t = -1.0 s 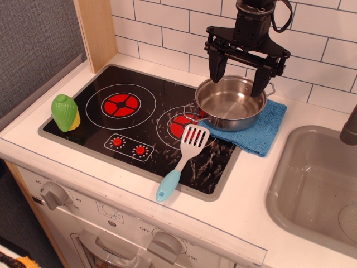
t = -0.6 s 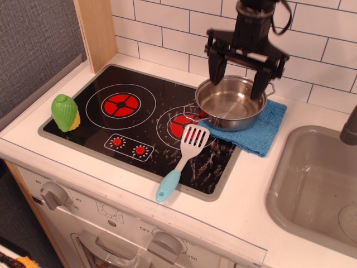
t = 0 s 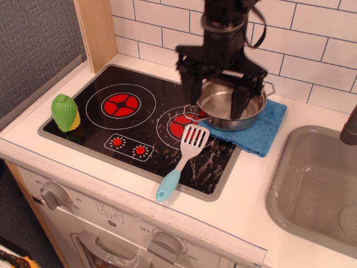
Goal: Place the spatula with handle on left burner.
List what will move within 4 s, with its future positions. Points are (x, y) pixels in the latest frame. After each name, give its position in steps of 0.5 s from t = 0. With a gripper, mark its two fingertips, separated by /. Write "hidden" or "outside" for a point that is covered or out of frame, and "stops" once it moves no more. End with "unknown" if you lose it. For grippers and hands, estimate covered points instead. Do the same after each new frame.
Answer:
white spatula with blue handle: (184, 159) (184, 159) (183, 159) (174, 150) (160, 135) (147, 93) (137, 82) (135, 84) (135, 84)
black robot gripper: (192, 104)/(235, 119) (160, 161)/(201, 179) (151, 181)/(181, 193) (144, 176)/(165, 184) (133, 163)/(154, 171) (128, 111)/(145, 117) (119, 98)/(136, 103) (116, 97)/(139, 104) (119, 75)/(153, 88)

